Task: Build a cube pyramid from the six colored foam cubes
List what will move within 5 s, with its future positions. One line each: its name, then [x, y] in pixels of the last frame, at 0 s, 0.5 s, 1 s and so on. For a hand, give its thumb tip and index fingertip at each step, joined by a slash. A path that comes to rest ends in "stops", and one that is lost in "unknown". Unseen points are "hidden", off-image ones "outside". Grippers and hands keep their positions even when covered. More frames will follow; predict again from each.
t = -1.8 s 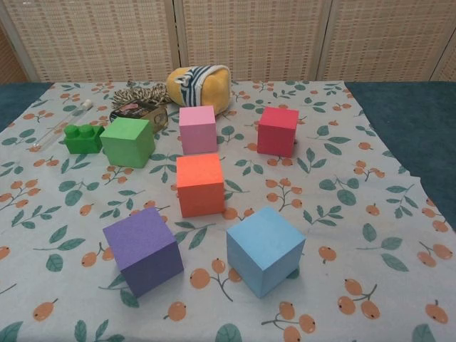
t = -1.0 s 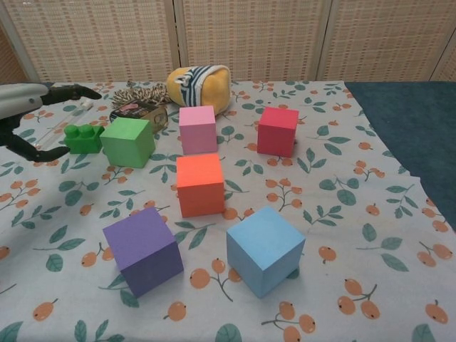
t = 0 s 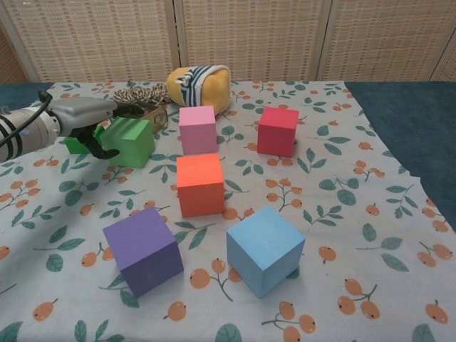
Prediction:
green foam cube: [128, 142] [130, 137] [102, 158] [93, 175] [115, 181] [128, 185] [130, 184] stops
left robot hand: [118, 152]/[142, 113] [121, 143]/[144, 99] [90, 167]/[119, 113] [82, 186]/[111, 127] [106, 192]/[132, 136] [121, 194]/[147, 141] [123, 192]/[149, 140] [124, 195]/[151, 142] [111, 187]/[141, 130] [55, 184]/[88, 116] outside

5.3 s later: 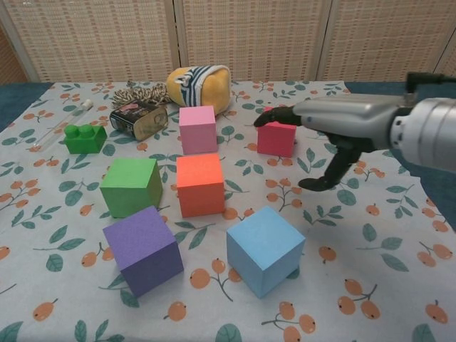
orange foam cube: [200, 184] [200, 184] [199, 184] [195, 185] [187, 182] [180, 183] [176, 185] stops
right robot hand: [300, 184]/[256, 125] [222, 189]/[192, 138] [221, 197]/[201, 155] [215, 196]/[199, 155] [208, 194]/[195, 152] [200, 196]/[188, 154] [196, 198]/[184, 156] [195, 201]/[184, 157] [193, 202]/[180, 151] [206, 195]/[186, 143] [269, 168]/[228, 113]

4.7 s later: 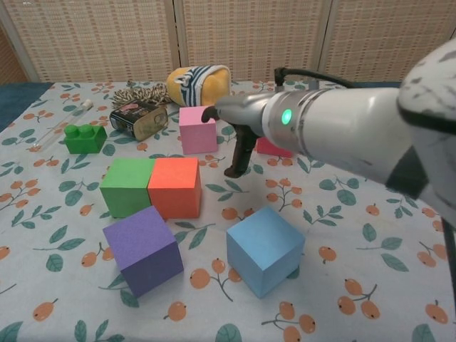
light blue foam cube: [265, 251] [265, 251] [265, 251] [266, 251] [268, 243] [273, 199] [254, 178] [244, 176] [237, 180] [230, 185] [223, 185]
right robot hand: [226, 173]/[204, 120] [298, 165]/[244, 108] [307, 221]/[242, 165] [312, 263]/[243, 211] [300, 246]/[255, 208] [299, 205]/[264, 165] [271, 185]/[251, 148] [257, 182]/[244, 146] [249, 186]/[238, 150] [240, 190]/[231, 154] [233, 192]/[225, 155]

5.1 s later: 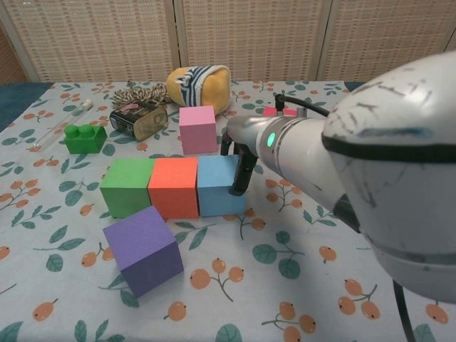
purple foam cube: [145, 251] [145, 251] [145, 251] [145, 251] [145, 251] [145, 251] [145, 251] [146, 251] [147, 250] [153, 232] [153, 201]
right robot hand: [232, 192]/[224, 155] [230, 195]/[222, 157] [230, 198]/[221, 157] [231, 196]/[220, 149] [237, 180]/[213, 124] [241, 198]/[188, 133] [208, 268]/[136, 205] [185, 270]/[130, 214] [171, 268]/[128, 219] [176, 241]/[135, 197] [181, 206]/[131, 166]

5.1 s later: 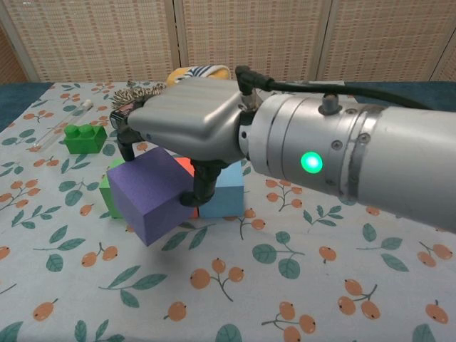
purple foam cube: [152, 194] [116, 138] [133, 136] [148, 142] [151, 149] [147, 150] stops
right robot hand: [182, 199]/[130, 160] [147, 136]/[88, 107] [162, 132]/[104, 113] [177, 138]/[121, 121] [178, 144]/[125, 125] [174, 142]/[109, 118] [172, 135]/[90, 76] [212, 144]/[170, 67] [192, 153]/[171, 92] [167, 164]/[172, 114] [151, 163]/[165, 118]

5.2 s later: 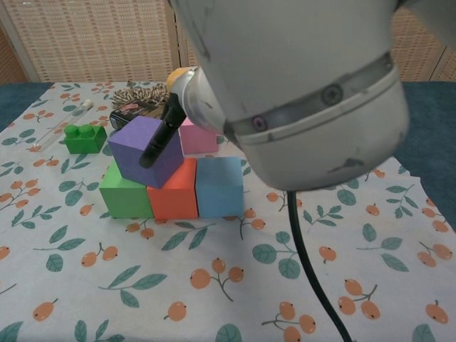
purple foam cube: [147, 150] [146, 148] [145, 138] [151, 137] [149, 145] [143, 153] [142, 153] [142, 152] [141, 149] [142, 147] [144, 145]
right robot hand: [145, 163]/[162, 120] [136, 152]/[158, 118] [141, 144]/[156, 107] [154, 144]/[159, 105] [154, 153]/[155, 113] [147, 161]/[149, 121] [146, 161]/[148, 122] [147, 157]/[148, 121] [148, 153]/[149, 119] [148, 150]/[149, 118] [150, 148]/[151, 115]

